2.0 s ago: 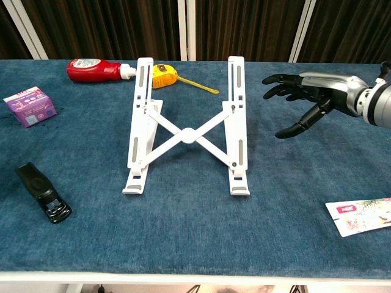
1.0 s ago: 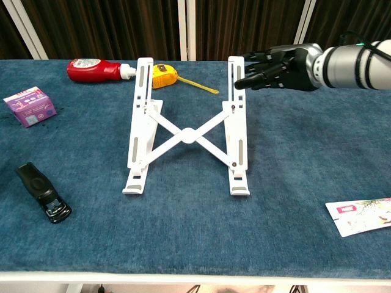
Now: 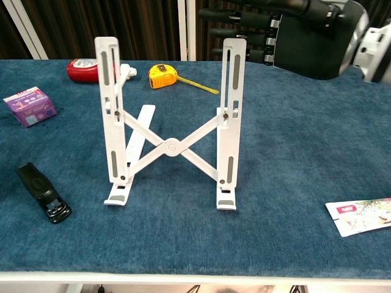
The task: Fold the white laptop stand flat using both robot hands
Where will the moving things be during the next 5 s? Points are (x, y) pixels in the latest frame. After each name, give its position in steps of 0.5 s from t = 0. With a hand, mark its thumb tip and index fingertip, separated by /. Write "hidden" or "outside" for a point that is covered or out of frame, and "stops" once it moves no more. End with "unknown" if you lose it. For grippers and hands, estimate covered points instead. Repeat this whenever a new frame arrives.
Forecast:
white laptop stand: (173, 130) (150, 140) (136, 151) (134, 150) (134, 150) (134, 150) (136, 153) (136, 153) (137, 153) (137, 153) (135, 156)
left robot hand: outside outside outside outside outside outside outside outside (22, 102)/(74, 20) (65, 134)/(111, 38) (52, 176)/(102, 88)
right robot hand: (235, 0)/(209, 0) (276, 6)/(182, 2) (238, 77)/(141, 54) (228, 104)/(142, 66) (235, 122)/(194, 93) (231, 129)/(192, 126) (235, 157)/(195, 138) (310, 140)/(266, 112) (316, 147)/(272, 118) (317, 151)/(275, 122) (315, 154)/(274, 125)

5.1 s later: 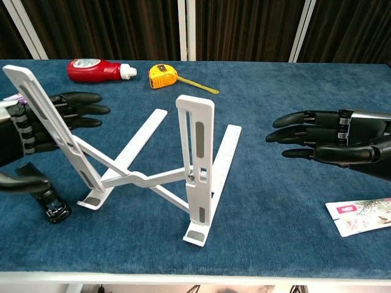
white laptop stand: (135, 156) (133, 160) (133, 160) (145, 148) (161, 172) (161, 172) (161, 172) (161, 172) (164, 170) (177, 167) (179, 168)
left robot hand: (50, 184)/(101, 98) (43, 197)/(100, 106) (9, 166)/(48, 67) (12, 63)/(6, 54) (25, 56)/(14, 18) (81, 116)/(117, 61) (107, 134)/(149, 80) (114, 141)/(153, 88) (124, 146)/(163, 96) (144, 150)/(178, 97) (111, 133)/(139, 67)
right robot hand: (315, 154)/(274, 125) (310, 160)/(268, 125) (209, 215)/(183, 126) (183, 146)/(191, 81) (271, 91)/(290, 35) (260, 142)/(266, 110) (236, 182)/(241, 160) (225, 191)/(228, 172) (216, 186)/(219, 169) (211, 182)/(214, 162) (209, 180)/(195, 151)

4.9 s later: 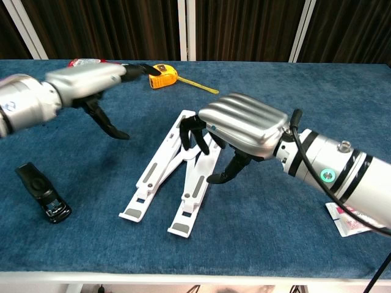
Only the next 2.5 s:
white laptop stand: (179, 168) (179, 168) (179, 168) (185, 163) (192, 159) (192, 159)
left robot hand: (129, 137)/(161, 74) (40, 114)/(54, 39) (19, 125)/(31, 50) (14, 124)/(0, 52) outside outside
right robot hand: (208, 179)/(206, 153) (216, 181)/(147, 141) (209, 186)/(142, 153) (206, 170)/(163, 143) (223, 159)/(165, 117) outside

